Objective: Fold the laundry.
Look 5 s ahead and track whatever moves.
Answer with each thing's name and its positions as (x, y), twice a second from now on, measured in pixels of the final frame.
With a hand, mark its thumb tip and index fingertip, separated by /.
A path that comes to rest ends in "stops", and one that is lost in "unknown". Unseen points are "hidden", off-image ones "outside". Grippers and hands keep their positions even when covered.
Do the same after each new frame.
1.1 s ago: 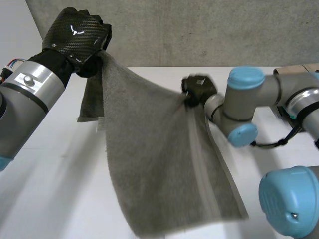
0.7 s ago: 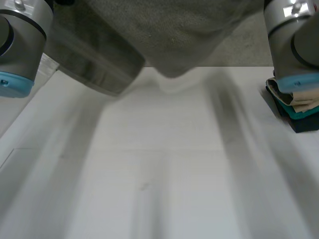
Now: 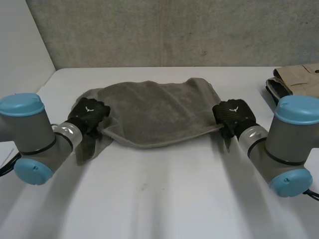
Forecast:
gray towel: (149, 116) (152, 114) (151, 115) (150, 118) (151, 118) (154, 107) (158, 104) (162, 77) (167, 71) (171, 119) (169, 139)
left robot hand: (101, 132)/(109, 115) (103, 149)/(115, 117) (114, 151)/(120, 134) (94, 159)/(105, 131) (83, 154)/(94, 127) (64, 100)/(68, 84) (63, 73)/(65, 59) (68, 59)/(69, 48) (69, 67)/(69, 57) (65, 121)/(69, 110) (51, 150)/(59, 139)
right robot hand: (223, 131)/(217, 122) (232, 112)/(230, 102) (235, 94)/(233, 84) (233, 101)/(231, 92) (233, 107)/(229, 98) (253, 109)/(248, 100) (258, 101)/(253, 93) (255, 80)/(251, 72) (256, 89)/(254, 79) (272, 143)/(268, 136) (298, 174)/(288, 168)

